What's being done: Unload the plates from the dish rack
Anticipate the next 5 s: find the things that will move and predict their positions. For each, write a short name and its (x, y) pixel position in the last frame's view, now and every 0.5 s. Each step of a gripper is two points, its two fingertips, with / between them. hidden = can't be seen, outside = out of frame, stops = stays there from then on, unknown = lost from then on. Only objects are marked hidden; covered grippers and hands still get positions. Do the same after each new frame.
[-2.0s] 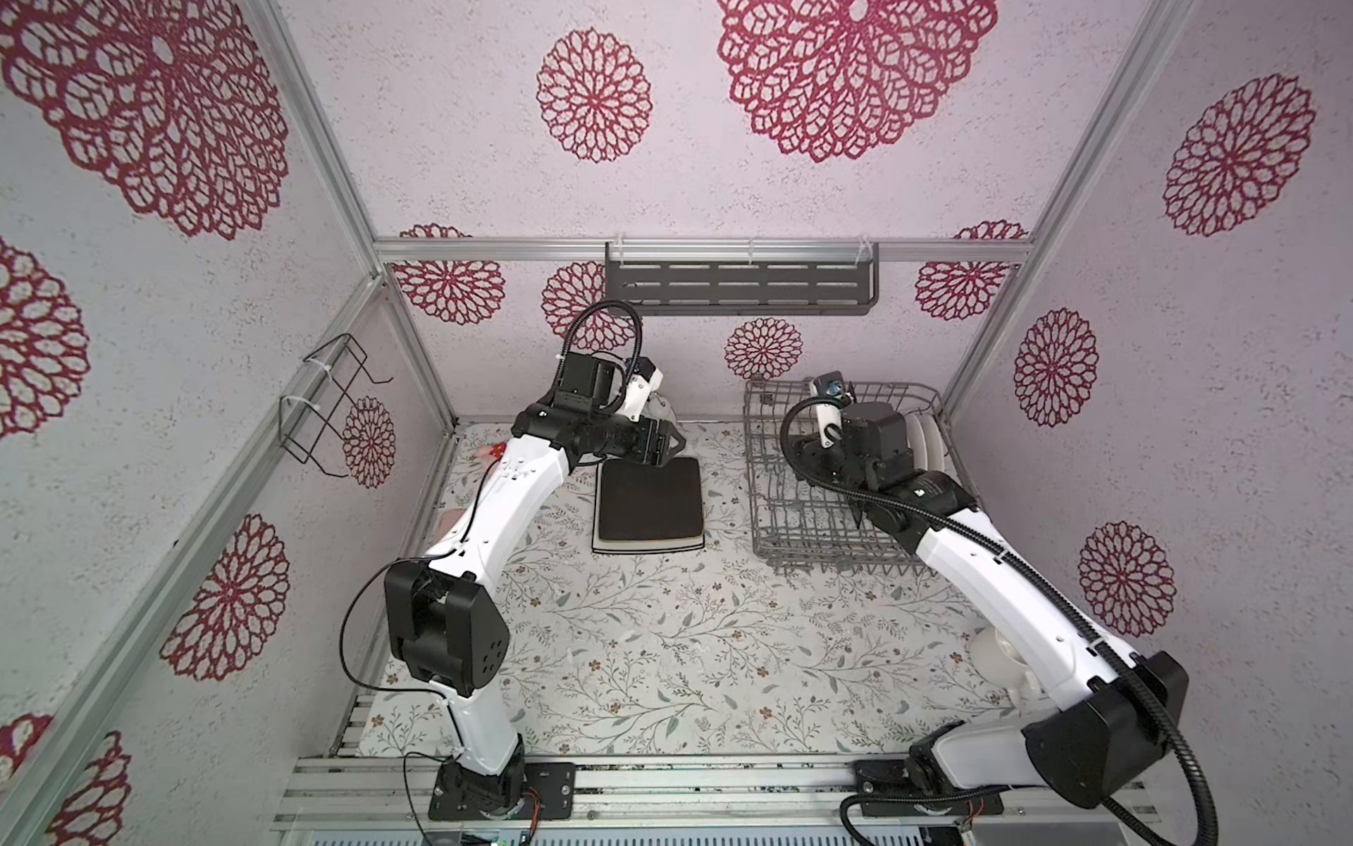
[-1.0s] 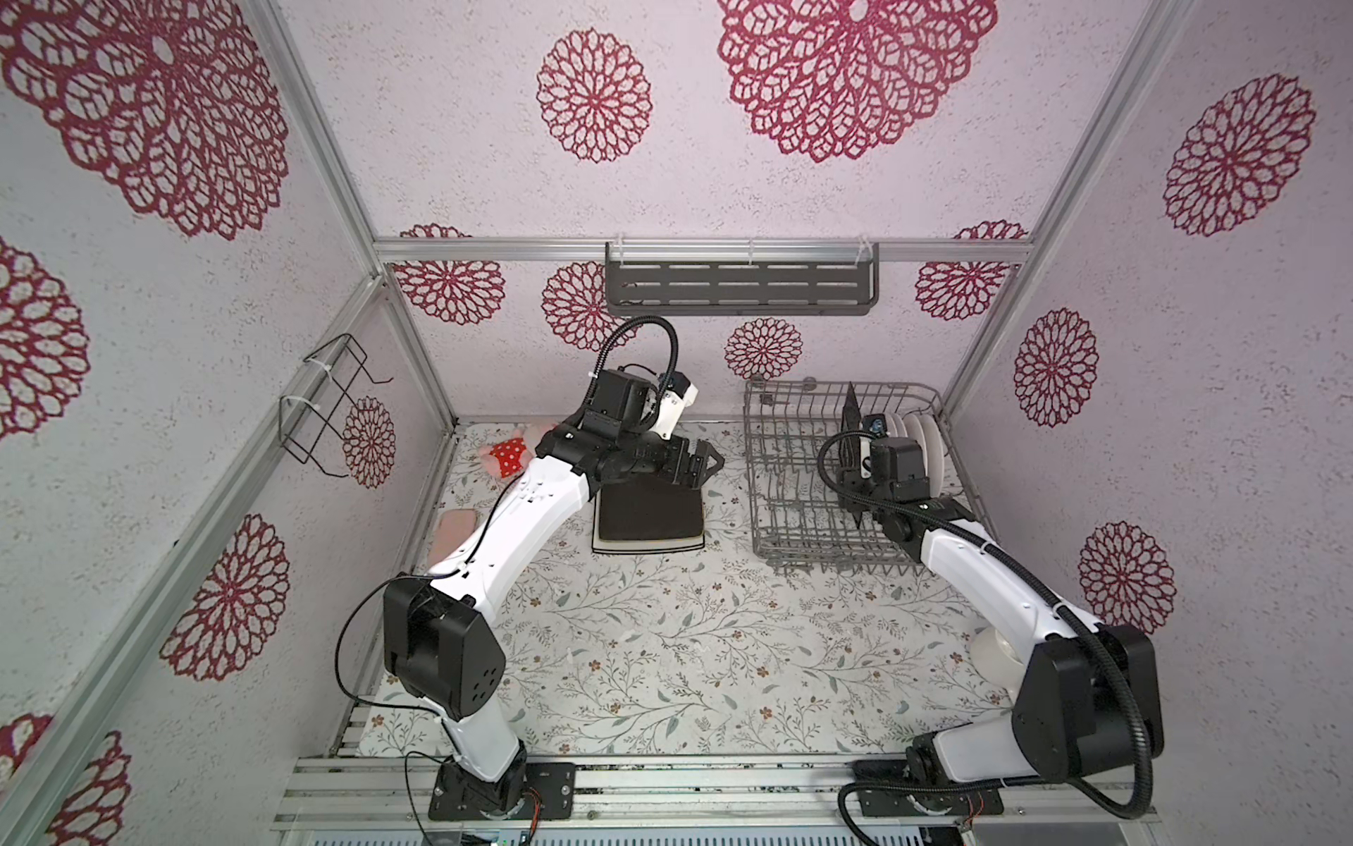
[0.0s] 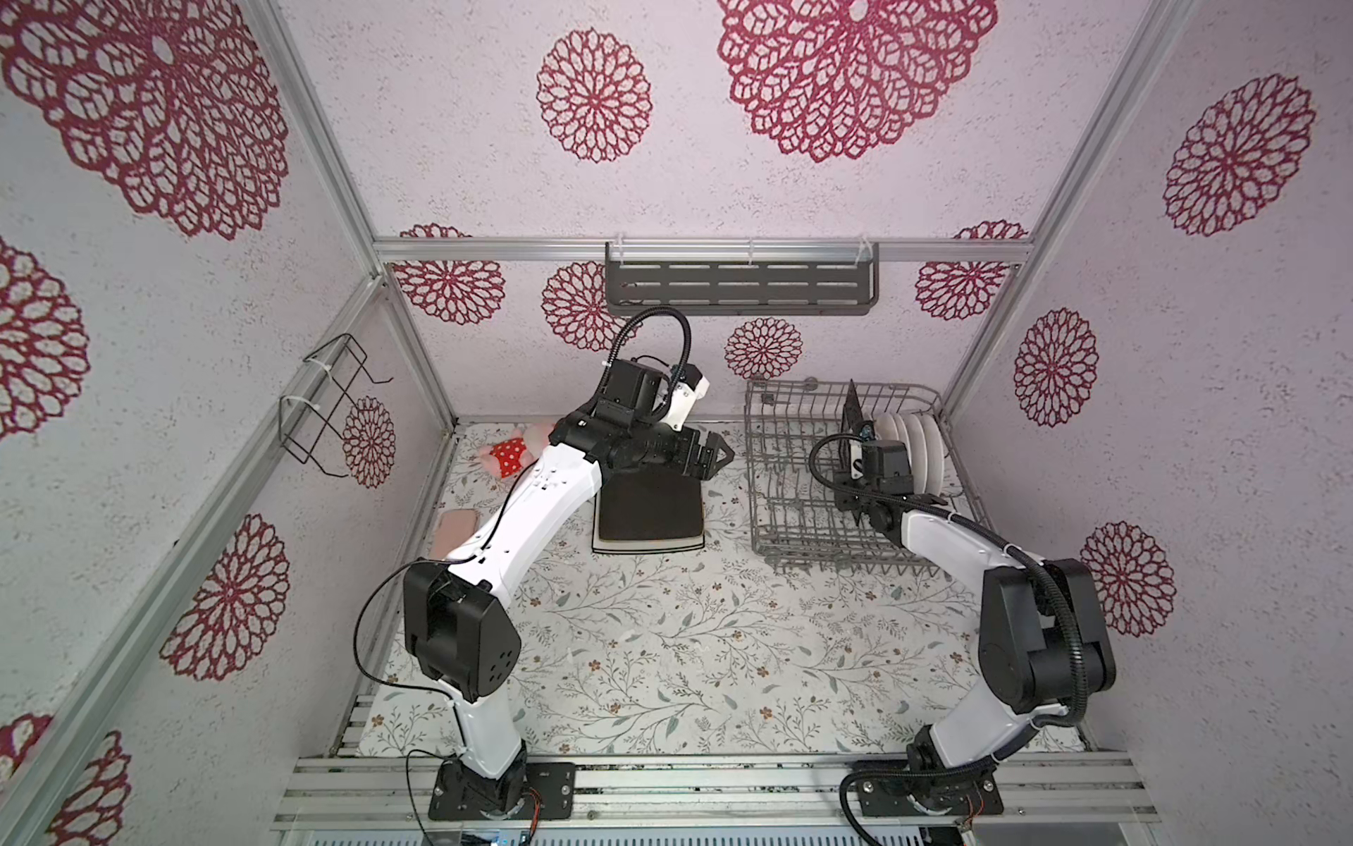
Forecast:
square floral plate: (850, 440) (850, 436) (855, 436) (856, 437) (852, 439) (833, 446) (778, 459) (754, 458) (730, 457) (698, 455) (691, 453)
robot's left gripper: (689, 441)/(732, 456) (689, 447)/(733, 461) (695, 448)/(737, 463) (695, 455)/(736, 470) (692, 462)/(733, 477) (679, 448)/(722, 462) (647, 428)/(691, 433) (636, 428)/(674, 423) (646, 453)/(674, 440) (649, 451)/(673, 439) (650, 451)/(659, 445)
robot's right gripper: (840, 479)/(869, 477) (842, 476)/(861, 474) (846, 473)/(854, 472) (846, 474)/(851, 473) (844, 477)/(849, 476) (820, 466)/(824, 464) (777, 468)/(780, 465) (755, 485)/(758, 481) (715, 493)/(717, 488) (684, 495)/(684, 492) (675, 492)/(675, 488)

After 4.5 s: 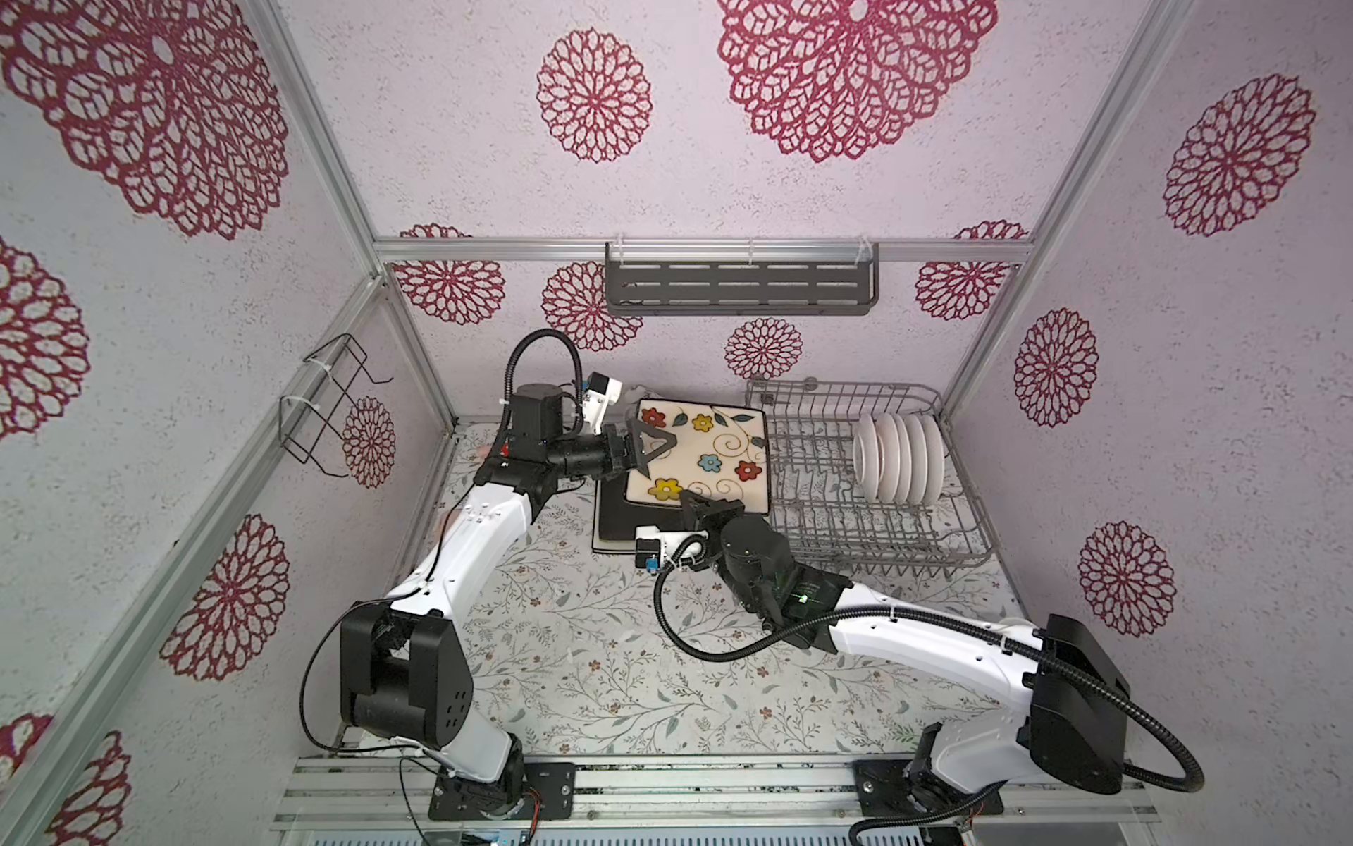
square floral plate: (698, 455) (691, 453) (684, 451) (678, 456) (661, 457) (652, 469) (649, 475) (647, 478) (645, 484) stops
robot's left gripper: (649, 451)/(673, 439) (650, 451)/(659, 445) (648, 451)/(652, 448) (639, 456)/(642, 453) (624, 455)/(628, 452) (617, 468)/(621, 464) (615, 472)/(619, 468) (612, 477)/(616, 473) stops
robot's right gripper: (684, 495)/(684, 492) (675, 492)/(675, 488) (671, 493)/(672, 489) (666, 505)/(672, 476) (689, 523)/(713, 477) (733, 477)/(776, 450) (710, 456)/(746, 452) (699, 469)/(727, 471) (692, 471)/(720, 474) (691, 479)/(719, 481) (689, 483)/(716, 485)

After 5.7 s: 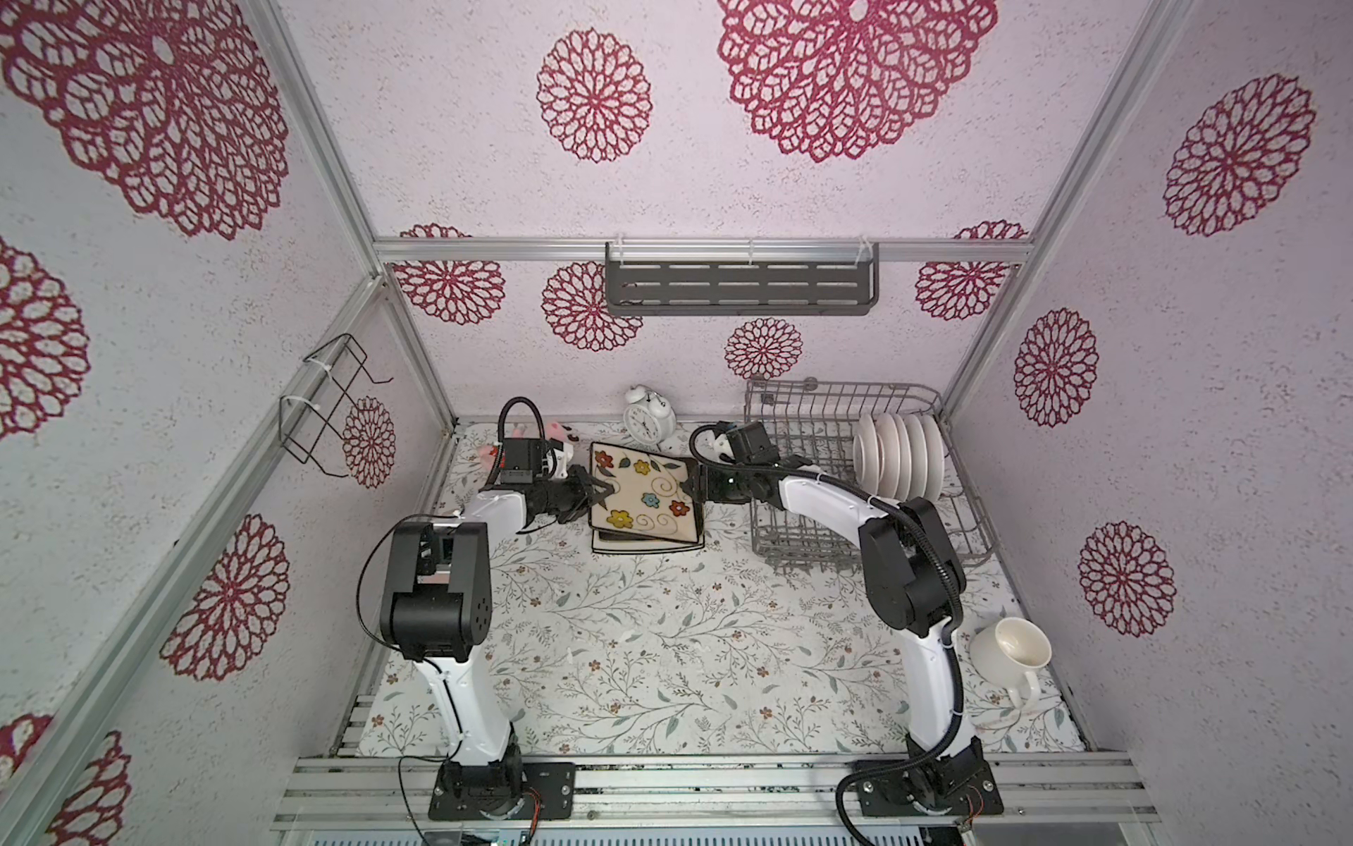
robot's left gripper: (609, 492)/(613, 488) (610, 493)/(613, 490) (606, 507)/(613, 499) (604, 505)/(616, 493) (600, 506)/(616, 492) (599, 506)/(619, 490) (595, 505)/(619, 490) (594, 510)/(616, 500) (589, 510)/(612, 502) (584, 510)/(608, 502) (582, 474)/(611, 466)

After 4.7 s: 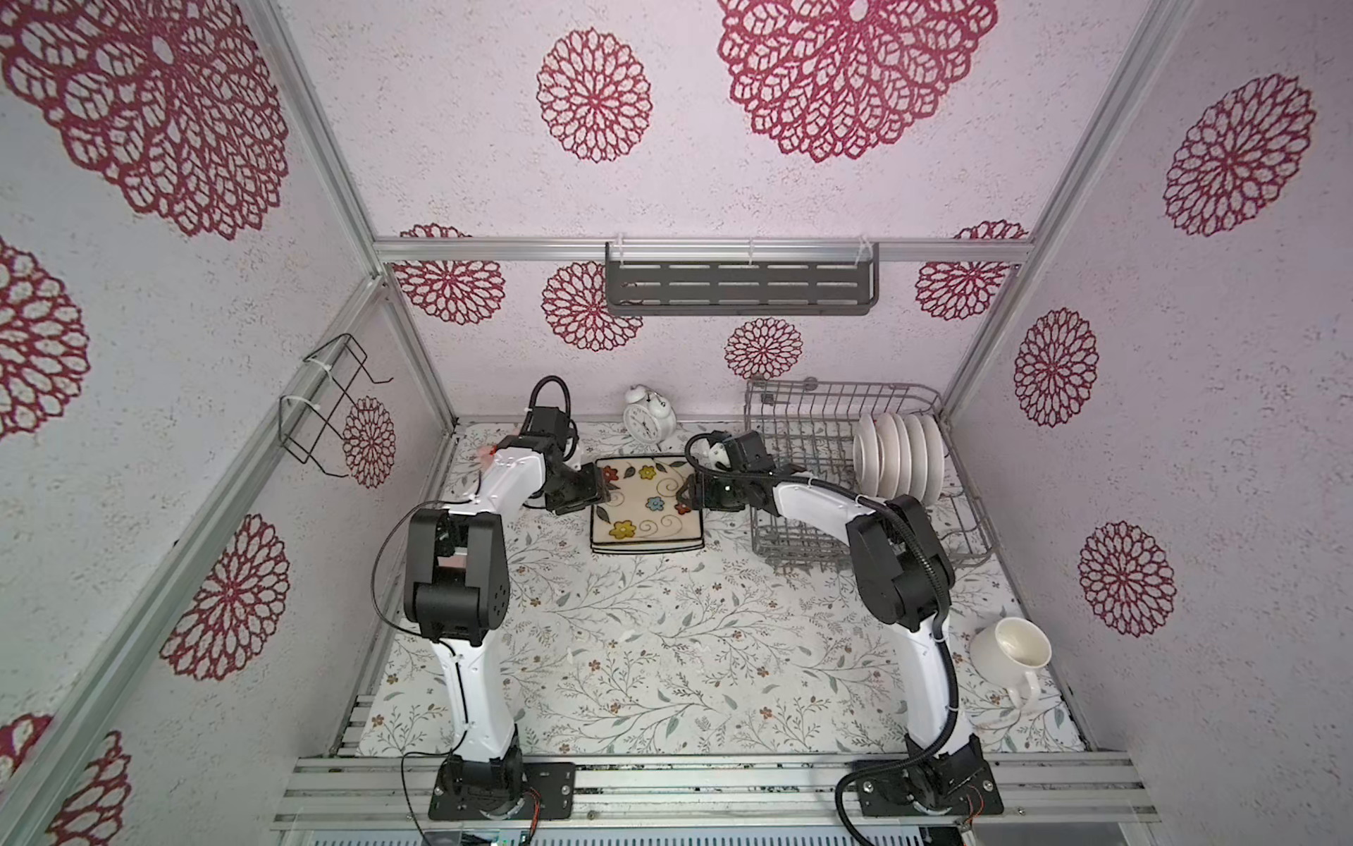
round white plate with orange pattern: (869, 457) (869, 457) (869, 457) (869, 457) (869, 457) (869, 457) (867, 456) (866, 453) (850, 434) (788, 456) (713, 523)
robot's left gripper: (585, 504)/(610, 497) (578, 458)/(622, 452) (601, 443)/(654, 449) (630, 464)/(683, 476) (641, 472)/(693, 486) (647, 480)/(697, 493) (653, 479)/(702, 492) (658, 474)/(707, 486) (654, 471)/(704, 484) (581, 466)/(636, 476) (567, 486)/(621, 493)
robot's right gripper: (679, 494)/(705, 496) (704, 458)/(744, 450) (847, 455)/(899, 451) (872, 468)/(911, 468) (859, 468)/(890, 468) (854, 468)/(878, 468) (859, 461)/(871, 460) (858, 460)/(863, 460) (860, 443)/(866, 443) (780, 466)/(786, 461) (718, 558)/(720, 551)

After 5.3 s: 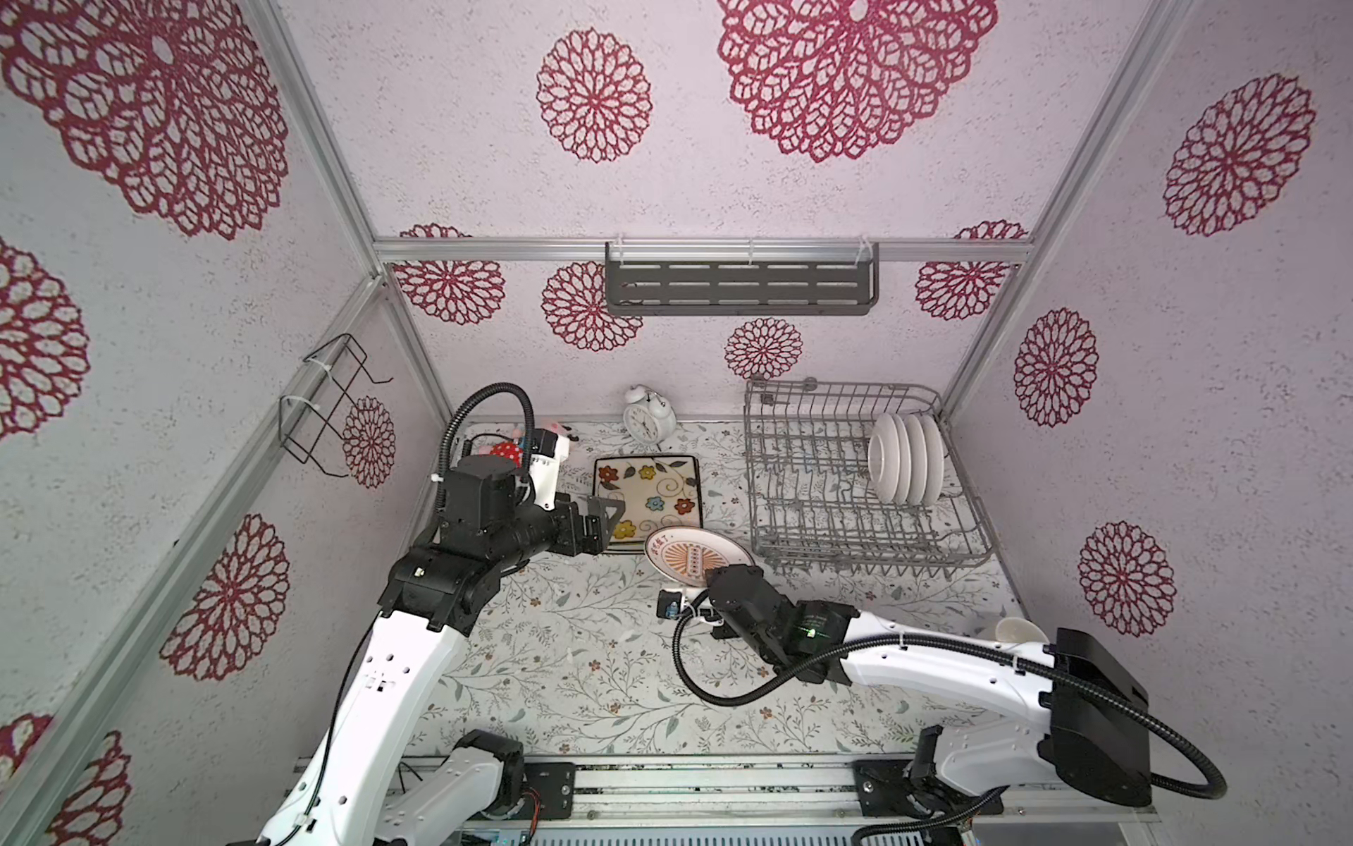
round white plate with orange pattern: (698, 558) (684, 585) (681, 599) (683, 607) stops
robot's left gripper: (570, 499)/(622, 506) (574, 518)/(623, 523) (576, 518)/(624, 520) (574, 518)/(623, 520) (576, 520)/(624, 523) (579, 521)/(626, 525) (592, 518)/(636, 523) (598, 510)/(641, 514) (604, 505)/(645, 510) (617, 507)/(653, 522) (622, 507)/(656, 545)
robot's right gripper: (709, 579)/(710, 572) (692, 609)/(692, 603) (688, 620)/(688, 614) (691, 630)/(690, 622) (688, 648)/(689, 615) (693, 682)/(694, 630) (790, 522)/(844, 493) (881, 474)/(922, 482) (880, 472)/(911, 479) (878, 466)/(905, 471) (877, 463)/(898, 466)

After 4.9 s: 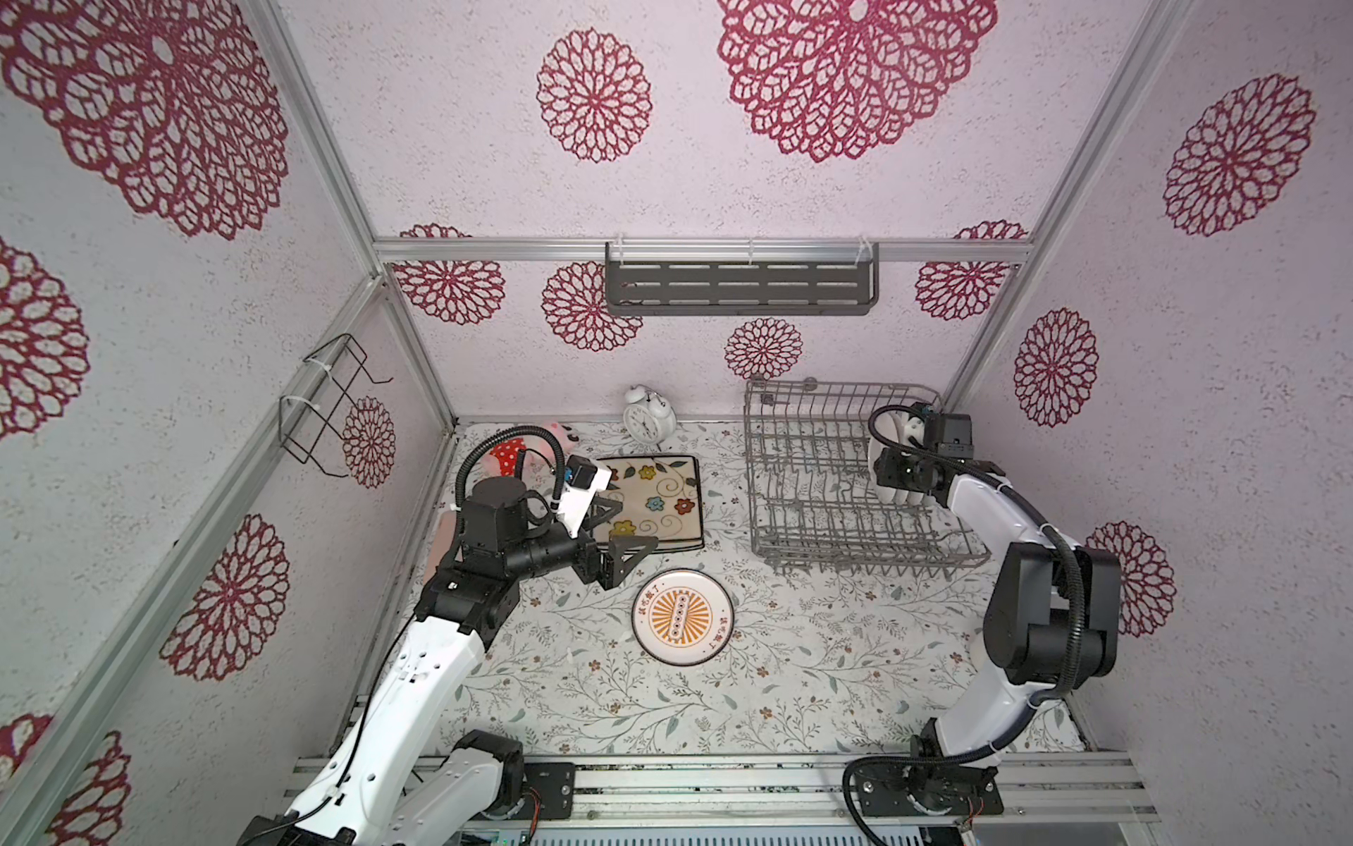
round white plate with orange pattern: (886, 459) (886, 459) (885, 458) (881, 450) (864, 441) (784, 445) (739, 476) (715, 525) (692, 575) (683, 600) (683, 606)
robot's left gripper: (622, 507)/(656, 542) (623, 510)/(655, 556) (623, 511)/(654, 559) (623, 518)/(653, 566) (619, 516)/(651, 568) (600, 532)/(636, 590) (578, 559)/(620, 615) stops
robot's right gripper: (877, 465)/(899, 468) (877, 465)/(894, 467) (882, 466)/(890, 467) (878, 459)/(881, 460) (859, 444)/(862, 444) (789, 455)/(792, 452) (725, 556)/(726, 551) (705, 605)/(705, 601) (704, 619)/(703, 615) (701, 632)/(701, 628) (703, 641)/(700, 627)

